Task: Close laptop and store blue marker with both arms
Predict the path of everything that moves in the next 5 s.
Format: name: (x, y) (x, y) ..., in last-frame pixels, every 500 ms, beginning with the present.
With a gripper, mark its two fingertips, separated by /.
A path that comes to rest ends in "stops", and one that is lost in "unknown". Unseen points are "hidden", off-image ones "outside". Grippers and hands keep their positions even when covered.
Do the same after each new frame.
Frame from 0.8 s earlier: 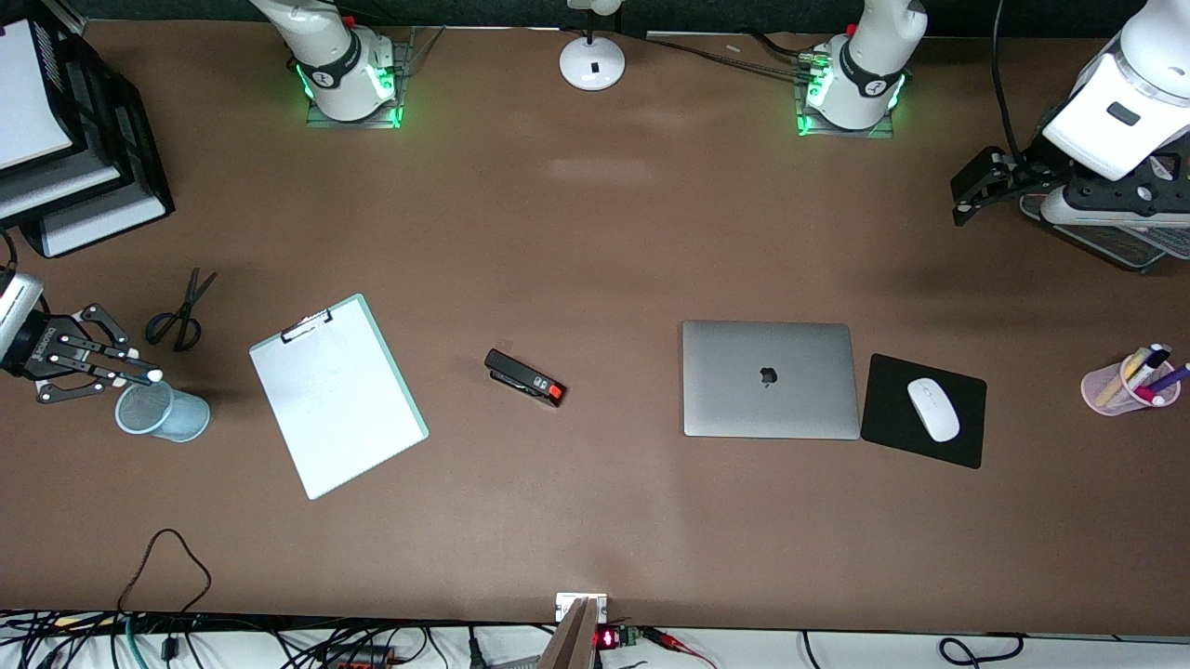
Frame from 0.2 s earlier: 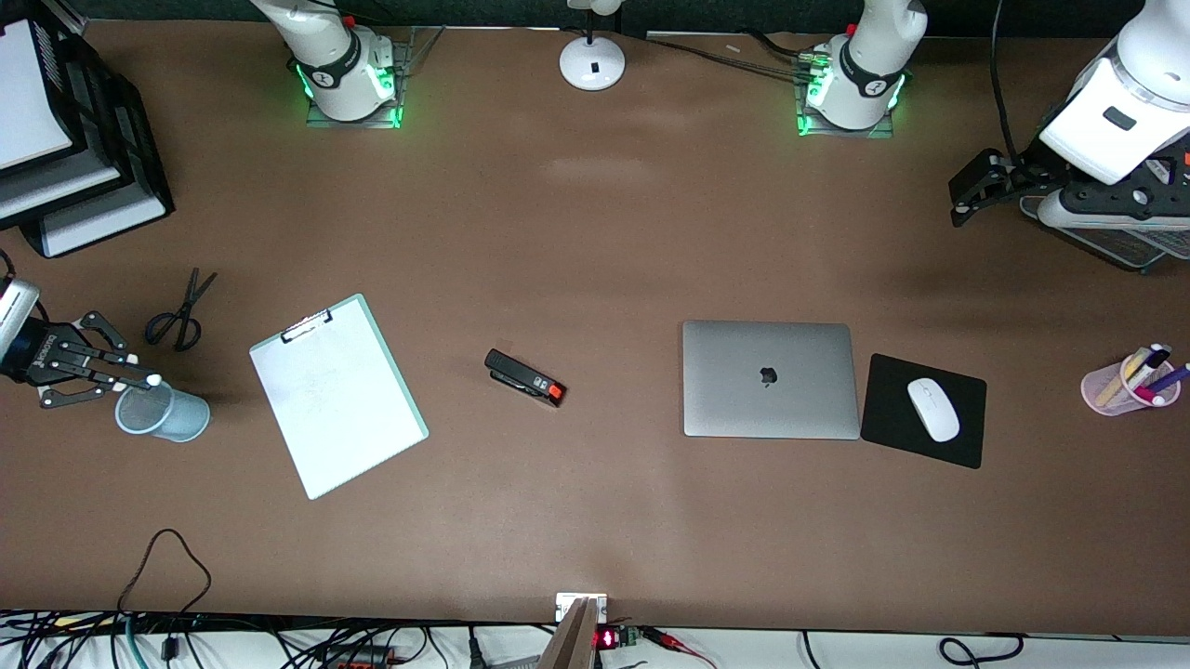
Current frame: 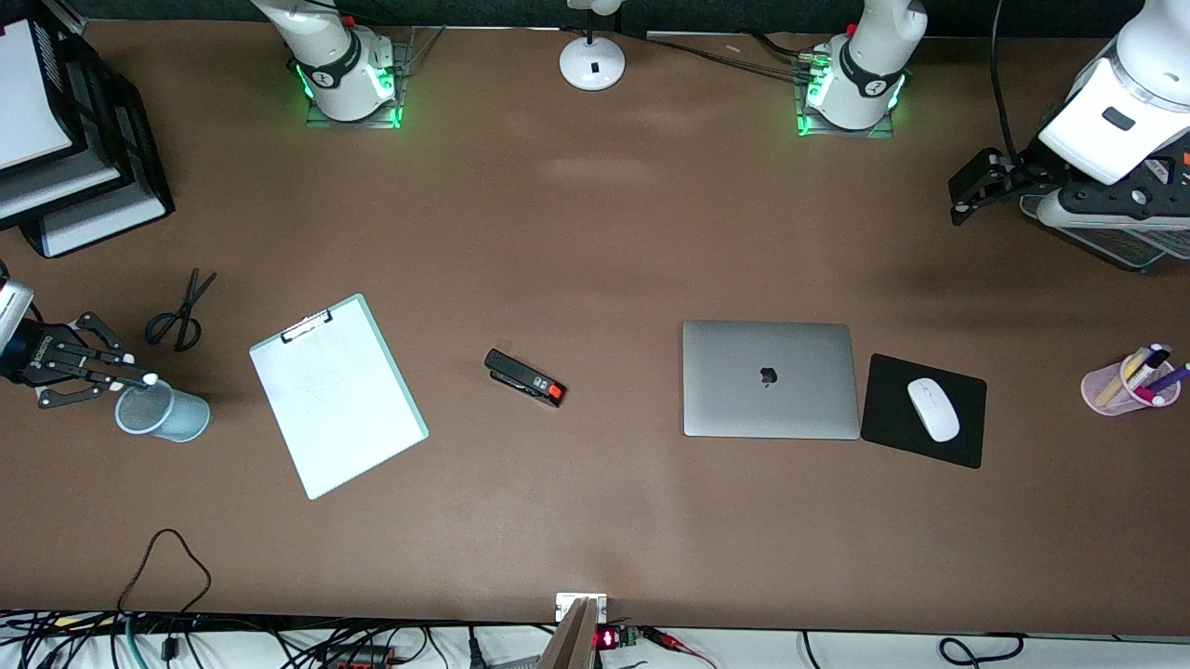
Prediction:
blue marker: (132, 377) (137, 388) (138, 390) (134, 388) (136, 390) (138, 394) (139, 396) (143, 396) (150, 411) (158, 415) (160, 414)
robot's right gripper: (151, 386)/(155, 376) (151, 399)/(155, 389) (160, 400)/(164, 390) (149, 395)/(153, 385) (152, 398)/(157, 389) (156, 406)/(160, 396) (151, 403)/(156, 393) (159, 403)/(164, 393) (145, 414)/(163, 377) (117, 414)/(141, 359) (84, 393)/(111, 330)

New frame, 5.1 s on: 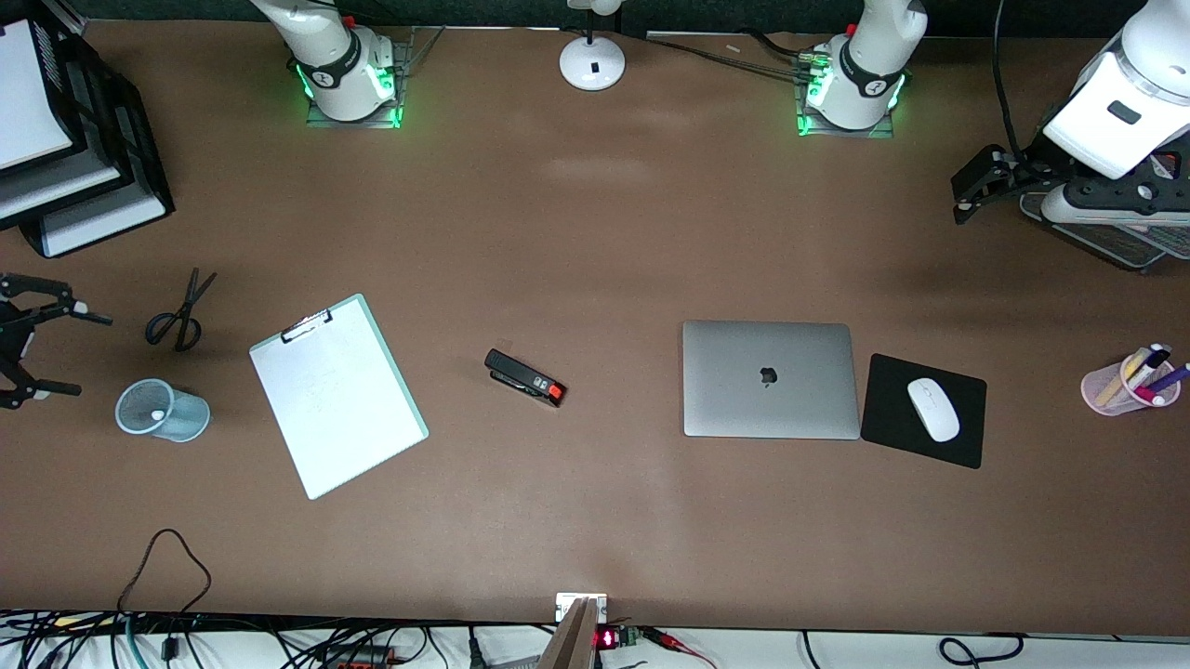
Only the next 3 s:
robot's right gripper: (87, 388)/(115, 324) (151, 374)/(187, 312) (215, 359)/(270, 314) (162, 310)/(229, 292) (41, 244)/(118, 244) (31, 226)/(107, 229) (35, 201)/(110, 204)

